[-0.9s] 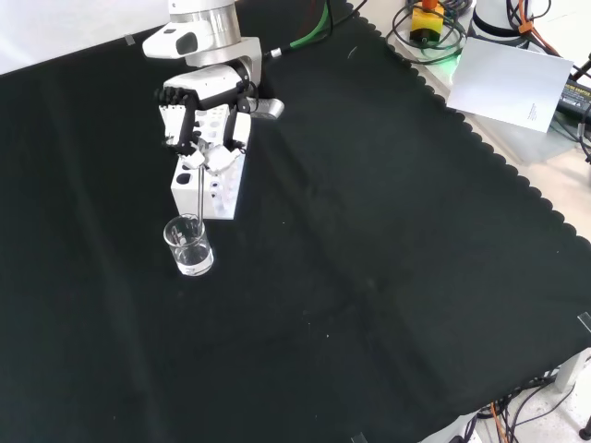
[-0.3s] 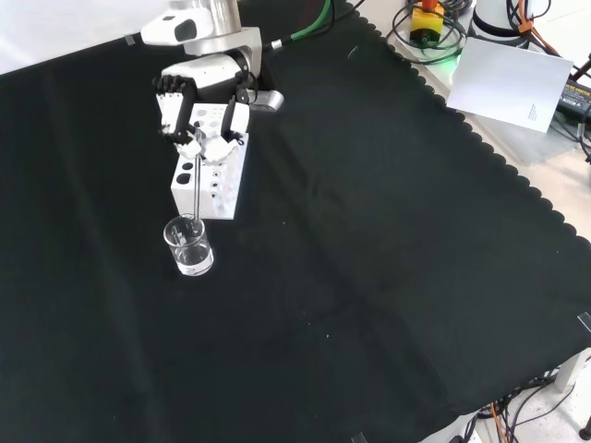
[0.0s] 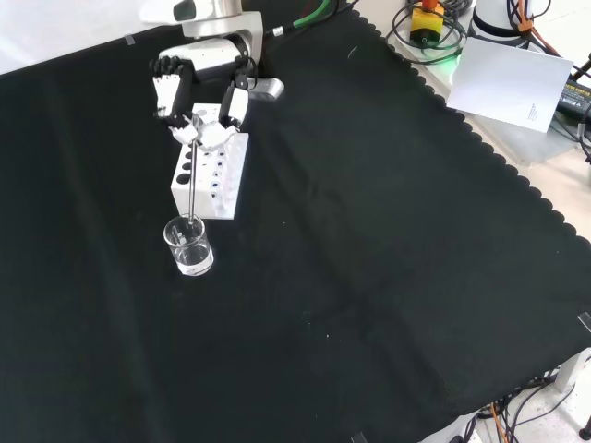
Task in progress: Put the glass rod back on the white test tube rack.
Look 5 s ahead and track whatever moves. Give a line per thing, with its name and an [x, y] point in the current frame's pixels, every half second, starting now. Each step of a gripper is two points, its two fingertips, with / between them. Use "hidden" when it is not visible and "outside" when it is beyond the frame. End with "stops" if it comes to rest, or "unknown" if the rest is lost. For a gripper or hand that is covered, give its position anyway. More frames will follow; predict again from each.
glass rod: [193, 168] [185, 141] [175, 124] [167, 103] [165, 79] [167, 59] [174, 46] [186, 23] [195, 14] [198, 21] [199, 30]
robot gripper: [188, 135]/[203, 138] [179, 102]/[195, 106] [169, 85]/[185, 90] [159, 63]/[175, 69] [157, 37]/[172, 46] [158, 17]/[173, 25] [164, 5]/[179, 10] [178, 0]/[192, 1] [186, 0]/[201, 0] stops

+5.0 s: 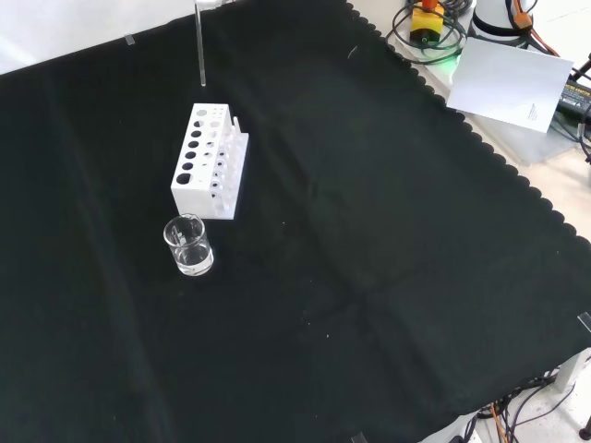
glass rod: [199, 30] [199, 38] [199, 45] [199, 53] [197, 55] [196, 58] [196, 66] [199, 77] [199, 81] stops
robot gripper: [188, 0]/[203, 0] [188, 4]/[203, 7] [188, 9]/[203, 14] [188, 13]/[202, 21] [186, 14]/[200, 23] [184, 18]/[198, 26] [184, 27]/[198, 35] [187, 40]/[199, 47] [187, 45]/[200, 52] [187, 48]/[200, 56] [187, 51]/[200, 58]

